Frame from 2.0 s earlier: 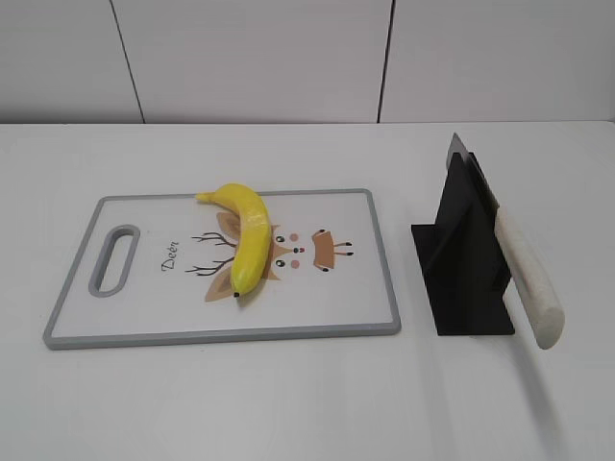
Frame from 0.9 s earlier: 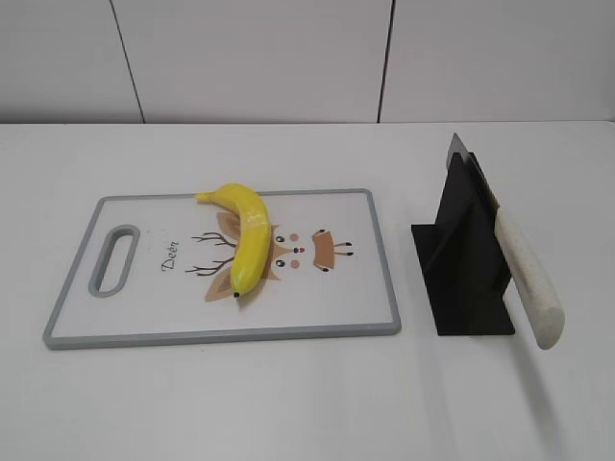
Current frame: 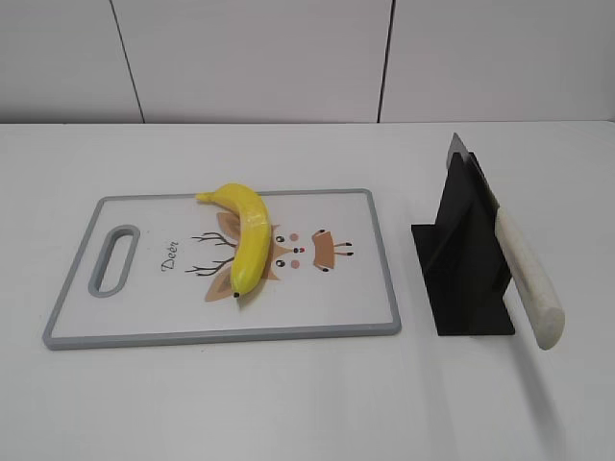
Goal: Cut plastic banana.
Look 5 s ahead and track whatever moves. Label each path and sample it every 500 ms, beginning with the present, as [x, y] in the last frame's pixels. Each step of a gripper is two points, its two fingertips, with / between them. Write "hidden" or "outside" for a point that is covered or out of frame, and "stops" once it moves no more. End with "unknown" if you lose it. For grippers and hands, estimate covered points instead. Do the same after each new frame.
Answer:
white-handled knife: [503, 236] [503, 236] [503, 236] [503, 236] [508, 230] [512, 223] [514, 188] [478, 135] [401, 76] [344, 108] [307, 132]
robot's left gripper: outside outside outside outside outside outside outside outside outside [28, 45]/[61, 102] [193, 103]/[192, 157]
robot's right gripper: outside outside outside [516, 282]/[585, 282] [504, 311]/[550, 312] [508, 303]/[528, 305] [532, 244]/[553, 247] [507, 158]/[524, 156] [451, 114]/[460, 103] [411, 129]/[411, 117] [373, 146]/[372, 135]

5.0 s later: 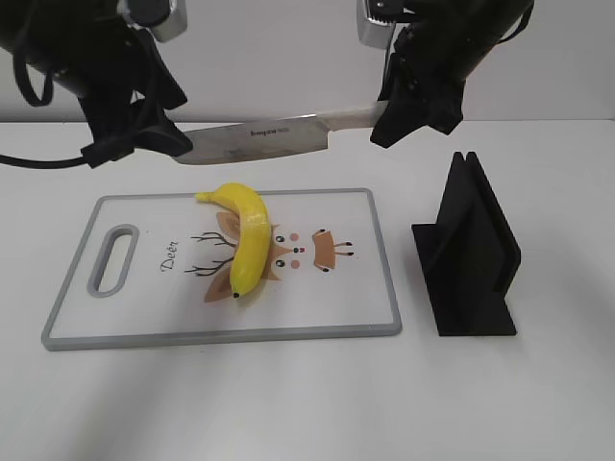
white-handled knife: [307, 132] [299, 144] [299, 169] [302, 183] [301, 151] [305, 143] [319, 135] [351, 67] [398, 100] [468, 141] [528, 147]
robot's left gripper: [193, 103]/[192, 157] [204, 142]/[204, 146] [215, 186]/[215, 186] [223, 202]/[223, 204] [206, 153]/[206, 153] [215, 134]/[216, 158] [130, 17]/[171, 64] outside outside outside outside
robot's right gripper: [373, 146]/[372, 135] [362, 155]/[361, 144] [358, 183]/[357, 173] [370, 239]/[369, 230] [374, 160]/[372, 149] [374, 157]/[372, 146] [377, 144]/[377, 133] [385, 90]/[395, 84] [417, 141]/[433, 139] [477, 178]/[496, 178] [563, 179]/[585, 180]

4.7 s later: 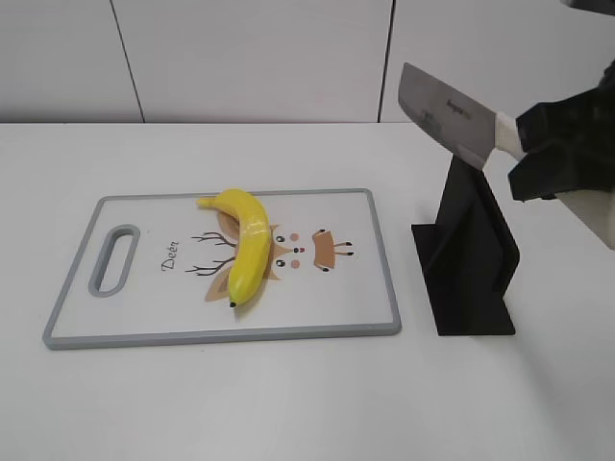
white-handled knife: [505, 152] [546, 142] [540, 155] [533, 170] [523, 192] [505, 220] [501, 231] stops
robot's right gripper: [524, 192]/[545, 192] [560, 184]/[583, 185] [553, 208]/[575, 208] [543, 201]/[565, 202] [522, 235]/[543, 236] [511, 262]/[531, 263] [476, 269]/[550, 269] [611, 294]/outside outside stops

